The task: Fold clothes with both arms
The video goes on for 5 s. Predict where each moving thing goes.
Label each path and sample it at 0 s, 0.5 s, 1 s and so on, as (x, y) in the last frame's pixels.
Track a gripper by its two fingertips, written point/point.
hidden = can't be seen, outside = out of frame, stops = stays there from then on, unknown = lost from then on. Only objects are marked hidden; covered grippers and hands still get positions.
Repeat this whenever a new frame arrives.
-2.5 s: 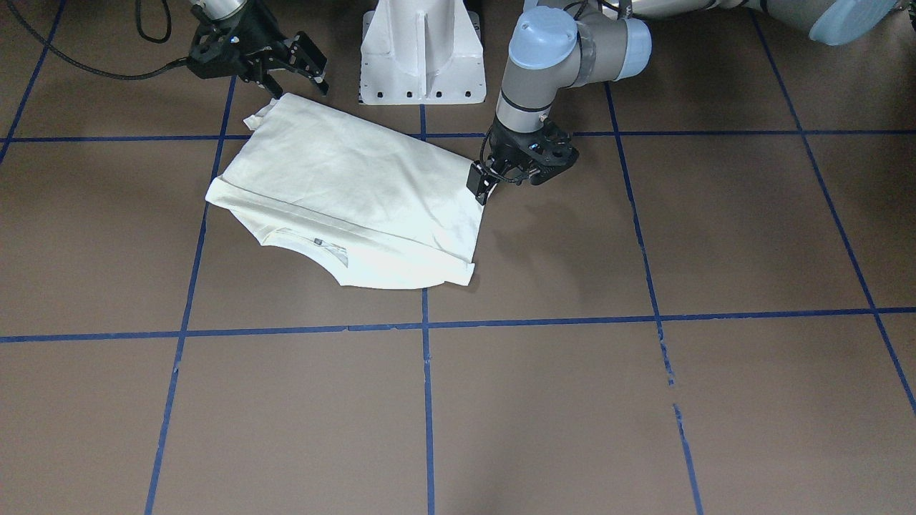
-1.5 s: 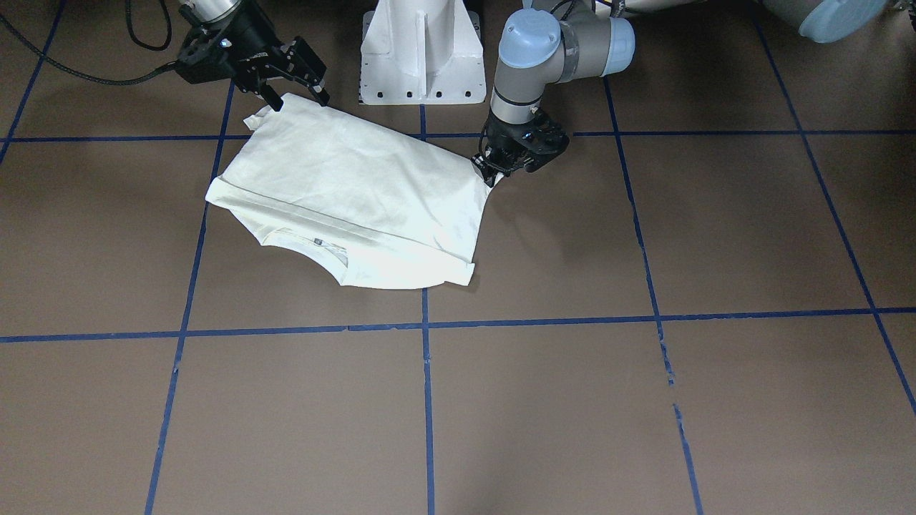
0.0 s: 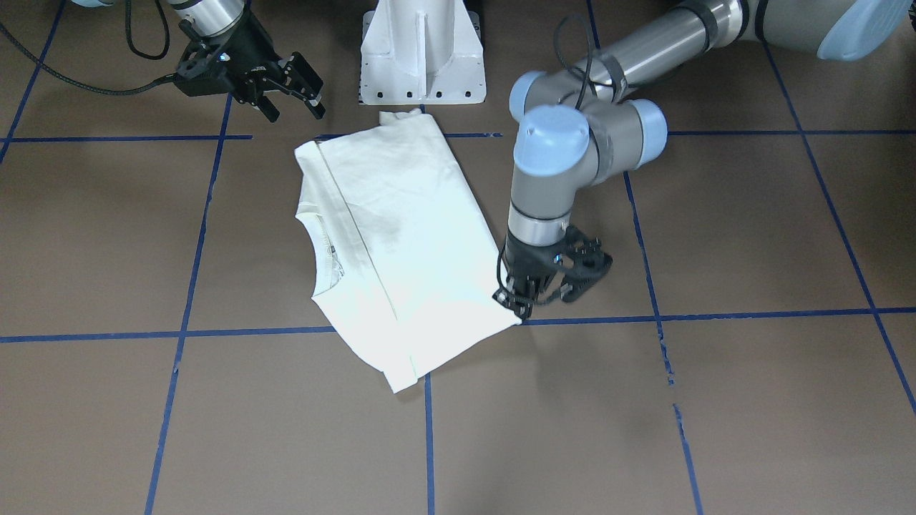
white T-shirt: (402, 248) (409, 263) (417, 278) stops
robot's left gripper: (522, 311)/(521, 312) (509, 377)/(508, 377) (502, 389)/(501, 389) (548, 370)/(512, 380) (581, 317)/(528, 317) (589, 246)/(535, 243) (584, 196)/(529, 191) stops
robot's right gripper: (323, 118)/(281, 121) (320, 123)/(278, 126) (318, 127)/(276, 129) (322, 144)/(279, 144) (331, 165)/(285, 164) (355, 170)/(305, 168) (376, 177)/(328, 174) (374, 178)/(327, 173) stops

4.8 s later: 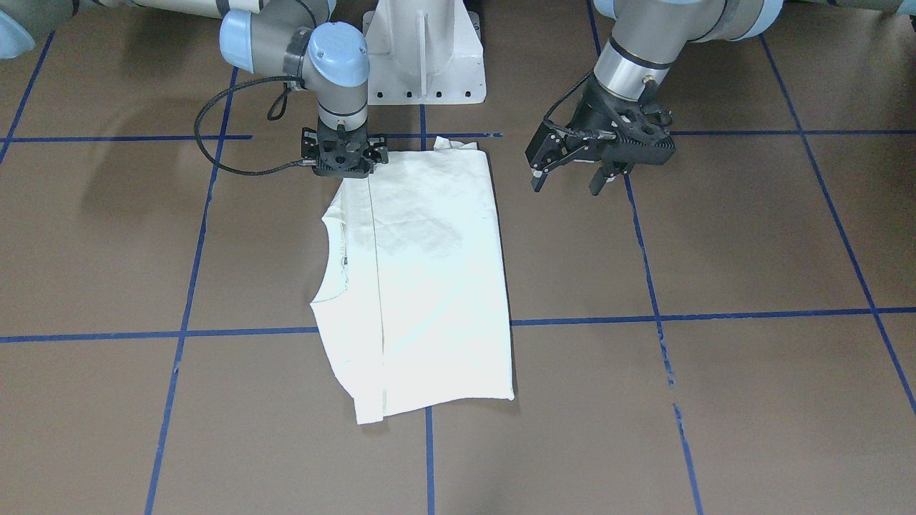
robot's right gripper: (372, 172)/(326, 169) (371, 170)/(325, 168) (366, 170)/(320, 167) (353, 176)/(307, 170) (322, 183)/(274, 175) (332, 186)/(281, 179) (374, 217)/(323, 215) (375, 206)/(326, 203) (371, 188)/(325, 184) (366, 189)/(319, 185) (349, 198)/(301, 193)

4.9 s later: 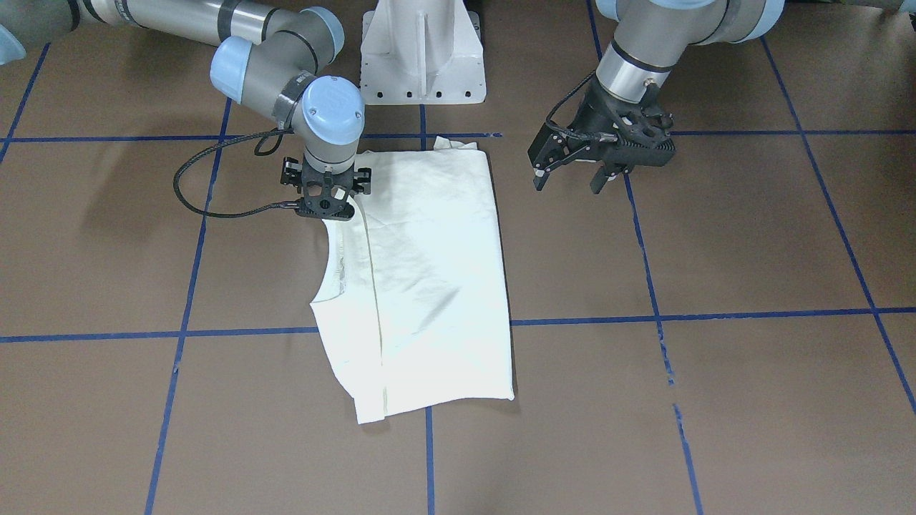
robot's left gripper: (591, 192)/(538, 188) (588, 190)/(535, 186) (586, 189)/(533, 185) (535, 155)/(489, 158) (503, 142)/(465, 154) (494, 153)/(458, 165) (489, 154)/(461, 163) (478, 158)/(470, 160) (478, 159)/(475, 159) (481, 146)/(480, 146) (476, 139)/(475, 140)
robot's right gripper: (352, 197)/(304, 191) (320, 211)/(271, 204) (302, 207)/(249, 201) (336, 185)/(281, 189) (355, 174)/(301, 180) (362, 172)/(309, 179) (361, 173)/(308, 179) (361, 172)/(308, 178) (362, 171)/(309, 176) (387, 157)/(339, 152) (398, 153)/(359, 138)

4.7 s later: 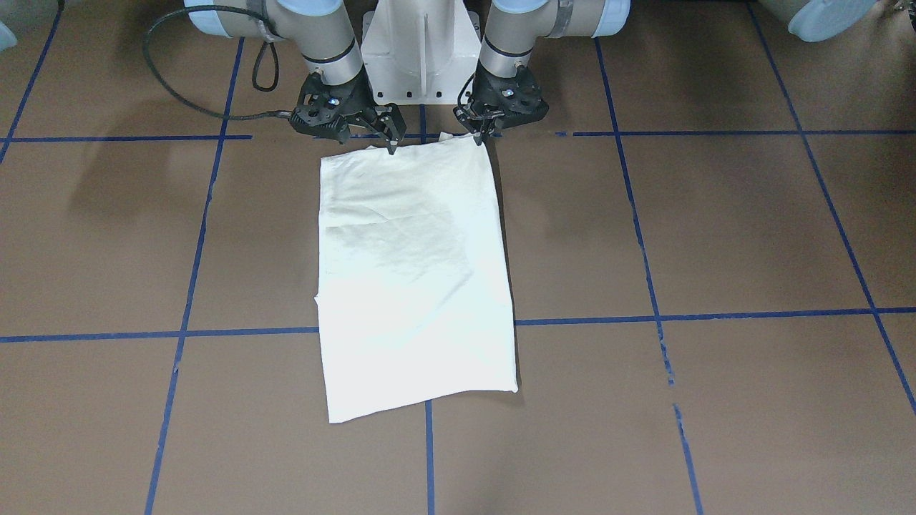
white T-shirt: (414, 276) (414, 274) (414, 273) (414, 272) (414, 272) (414, 271) (414, 272) (414, 260) (413, 228) (413, 225) (414, 250)
robot's left gripper: (479, 143)/(478, 143) (475, 138)/(474, 139) (474, 137)/(473, 137) (474, 137)/(473, 137) (475, 138)/(474, 138) (475, 138)/(474, 138) (475, 139)/(474, 139) (474, 137)/(473, 137) (471, 96)/(470, 97) (470, 78)/(469, 78) (465, 142)/(464, 142)
robot's right gripper: (394, 153)/(349, 144) (395, 158)/(358, 140) (378, 170)/(343, 149) (378, 177)/(344, 156) (380, 174)/(348, 154) (376, 173)/(354, 159) (376, 169)/(367, 164) (375, 162)/(373, 161) (386, 106)/(385, 105) (378, 122)/(376, 121) (351, 194)/(349, 193)

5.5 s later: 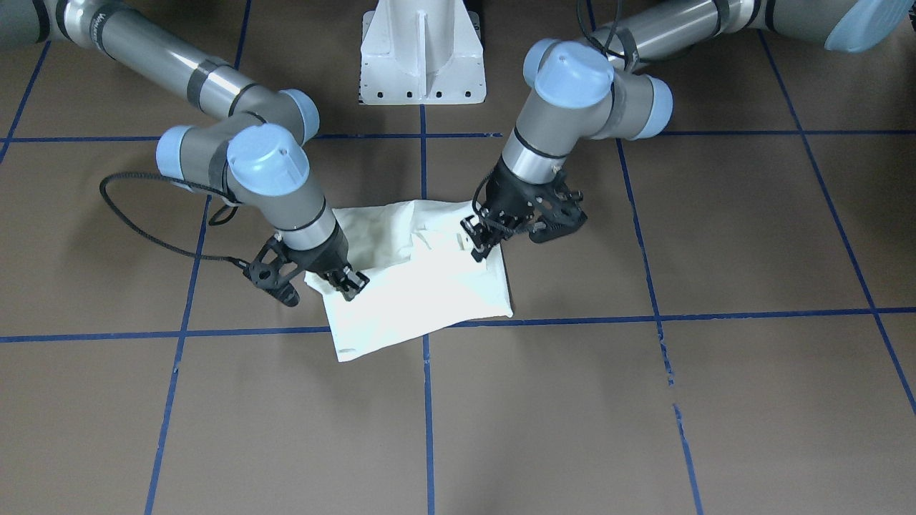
white T-shirt: (415, 275) (411, 277) (408, 279) (406, 279) (405, 279) (403, 268) (401, 256) stops
robot's left gripper: (477, 257)/(476, 257) (496, 281)/(475, 287) (509, 271)/(466, 277) (480, 246)/(440, 249) (467, 227)/(427, 228) (447, 187)/(407, 183) (434, 161)/(394, 153) (496, 187)/(455, 176) (675, 211)/(620, 198) outside/(899, 215) outside
robot's right gripper: (353, 299)/(351, 297) (357, 339)/(329, 323) (322, 364)/(277, 338) (274, 385)/(228, 359) (262, 391)/(216, 365) (256, 394)/(209, 368) (251, 397)/(202, 373) (179, 403)/(125, 387) outside outside outside

